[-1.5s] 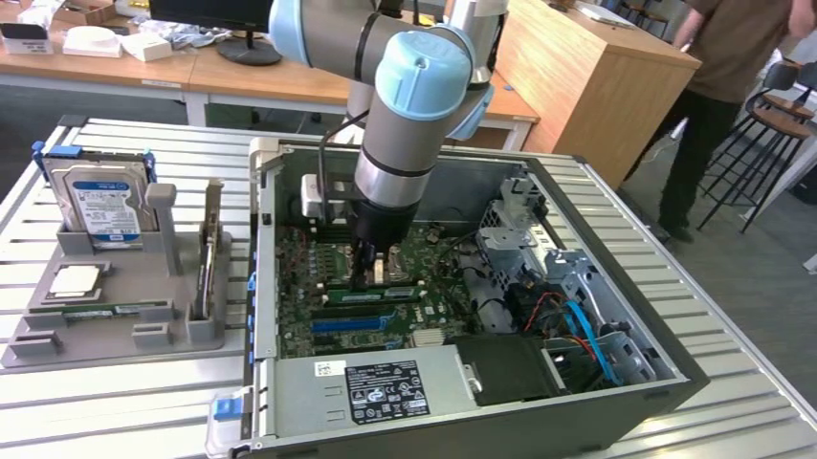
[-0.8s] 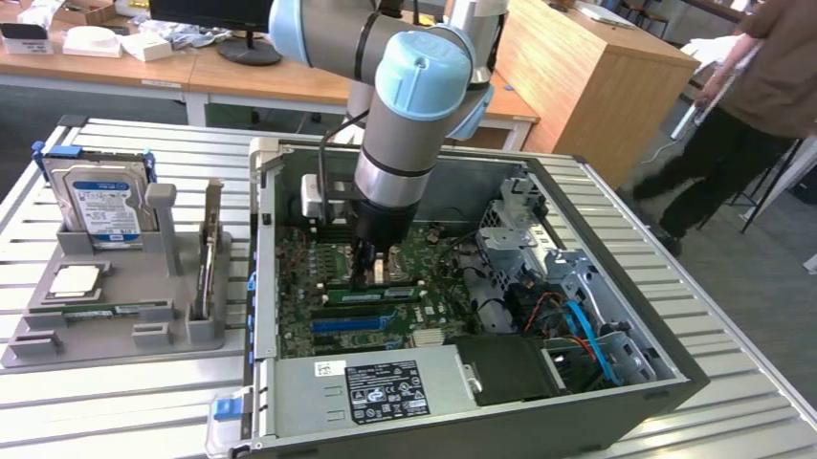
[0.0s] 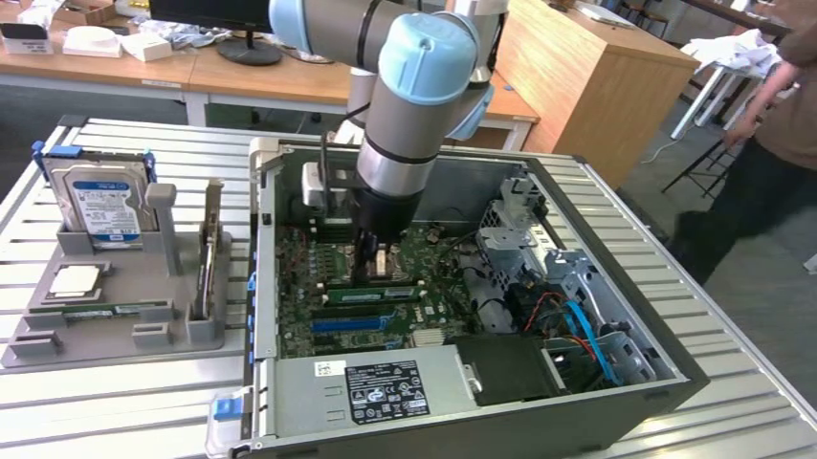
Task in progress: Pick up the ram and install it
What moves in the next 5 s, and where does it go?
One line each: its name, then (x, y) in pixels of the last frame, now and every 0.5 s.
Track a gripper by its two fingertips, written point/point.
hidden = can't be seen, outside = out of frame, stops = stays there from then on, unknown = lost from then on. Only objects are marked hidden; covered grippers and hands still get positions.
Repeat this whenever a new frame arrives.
gripper: (358, 283)/(358, 284) (360, 275)/(360, 275) (362, 265)/(362, 265) (364, 255)/(364, 256) (366, 246)/(366, 246) (367, 239)/(367, 239) (368, 234)/(368, 234) (368, 234)/(368, 234) (376, 234)/(376, 234) (389, 234)/(389, 234) (400, 234)/(400, 234)

